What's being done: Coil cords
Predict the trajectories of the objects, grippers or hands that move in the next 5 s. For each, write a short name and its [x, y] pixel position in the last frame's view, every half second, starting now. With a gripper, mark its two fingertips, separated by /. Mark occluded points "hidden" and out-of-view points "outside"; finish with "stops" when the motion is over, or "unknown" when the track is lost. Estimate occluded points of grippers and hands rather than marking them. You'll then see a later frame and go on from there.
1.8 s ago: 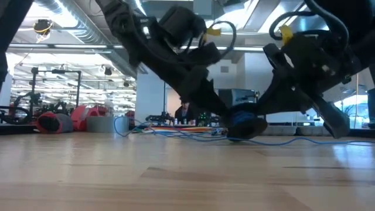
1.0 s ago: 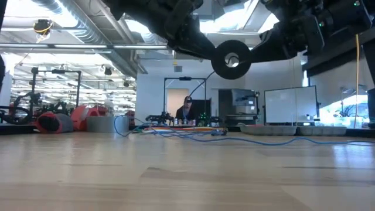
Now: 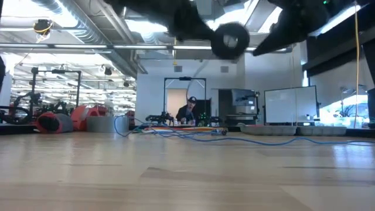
black spool: [230, 40] [228, 22] [227, 4] hidden hidden hidden hidden [215, 6] [219, 21] [221, 8] [223, 1]
blue cord: [207, 127] [208, 125] [209, 122] [209, 122] [209, 121] [209, 121] [209, 121] [206, 120] [207, 118] [215, 116] [218, 117]
robot's left gripper: [219, 38]/[219, 38] outside outside outside outside outside outside [209, 8]/[209, 8] [209, 18]/[209, 18] [209, 4]/[209, 4] outside
robot's right gripper: [255, 53]/[254, 54] [232, 38]/[234, 42] [198, 38]/[204, 40] [202, 50]/[204, 50] [204, 55]/[209, 55] [202, 62]/[204, 61] [202, 52]/[202, 52] [202, 16]/[202, 16] outside [260, 18]/[260, 18] [252, 35]/[252, 35]

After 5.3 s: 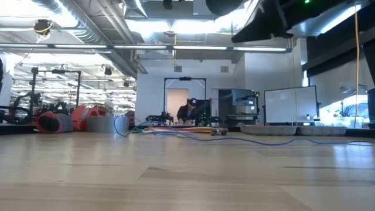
blue cord: [216, 120] [215, 120] [215, 120] [214, 120] [213, 120] [207, 119] [212, 119] stops
robot's right gripper: [232, 42]/[232, 42] [245, 30]/[247, 30] [238, 74]/[241, 74] [220, 89]/[223, 89] [218, 70]/[218, 70] [208, 60]/[208, 60] [235, 50]/[238, 50] [222, 41]/[224, 43] [220, 37]/[220, 38] [223, 46]/[224, 47] [223, 46]/[223, 46]

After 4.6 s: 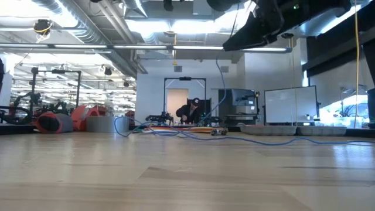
black spool: [224, 0] [224, 0] [222, 1] [216, 7] [216, 17] [217, 17] [217, 15] [217, 16] [217, 13] [216, 24] [213, 33]
blue cord: [214, 119] [212, 119] [209, 119] [205, 120] [205, 120] [207, 120] [208, 120] [208, 120] [209, 121] [209, 119] [212, 118]
robot's left gripper: outside outside outside outside [211, 12]/[211, 12] [211, 7]/[211, 7] [211, 7]/[211, 7] [211, 7]/[211, 7] [211, 6]/[211, 6] [210, 14]/[210, 14] [209, 22]/[209, 22]
robot's right gripper: [224, 48]/[225, 49] [223, 45]/[223, 45] [213, 46]/[213, 46] [202, 33]/[202, 33] [203, 39]/[205, 39] [230, 69]/[232, 67] [217, 81]/[219, 81] [202, 95]/[205, 94] [206, 92]/[207, 92] [209, 54]/[209, 53] [240, 12]/[240, 12]

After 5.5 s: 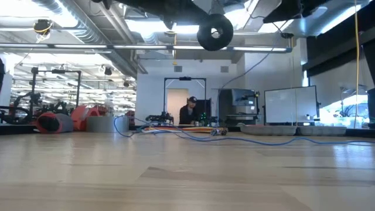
black spool: [215, 32] [222, 3] [222, 2] [223, 0] [223, 0] [226, 0] [227, 0] [227, 0] [227, 0] [230, 0] hidden
robot's left gripper: [212, 22]/[212, 22] outside outside outside outside outside outside outside outside outside [221, 23]/[224, 18]
robot's right gripper: [264, 22]/[264, 22] [267, 63]/[268, 63] [234, 63]/[234, 63] [217, 88]/[218, 88] [253, 48]/[251, 50] outside outside outside outside outside outside

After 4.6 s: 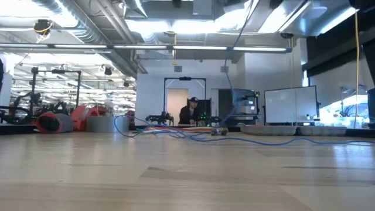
black spool: [231, 0] hidden hidden hidden hidden [230, 30] [226, 13] [226, 0] hidden hidden [237, 8]
blue cord: [219, 121] [218, 118] [218, 118] [211, 118] [201, 117] [204, 118] [212, 115] [210, 116] [209, 117] [206, 116] [190, 115]
robot's left gripper: outside [228, 33]/[232, 30] [240, 56]/[244, 55] [221, 60]/[221, 60] outside outside [252, 29]/[253, 29] [247, 41]/[248, 41] [247, 44]/[247, 43] [221, 59]/[222, 59] [188, 11]/[189, 10]
robot's right gripper: outside outside outside outside outside [238, 25]/[238, 25] [234, 13]/[234, 13] outside outside outside outside

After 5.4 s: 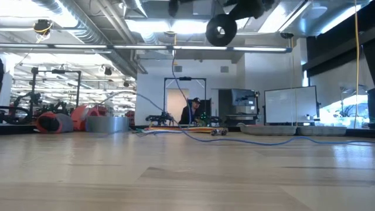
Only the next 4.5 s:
black spool: [221, 30] [220, 0] hidden hidden [234, 0] [211, 16] [214, 0] hidden hidden hidden
blue cord: [192, 114] [198, 120] [197, 118] [196, 116] [192, 103] [194, 105] [199, 113] [198, 108] [197, 104] [200, 103]
robot's left gripper: outside [237, 21]/[237, 21] [231, 32]/[231, 32] [223, 38]/[223, 38] outside outside [230, 16]/[230, 16] [236, 25]/[236, 25] [235, 28]/[235, 28] [209, 38]/[209, 38]
robot's right gripper: [226, 21]/[226, 21] outside outside outside outside [217, 8]/[217, 8] outside outside outside outside

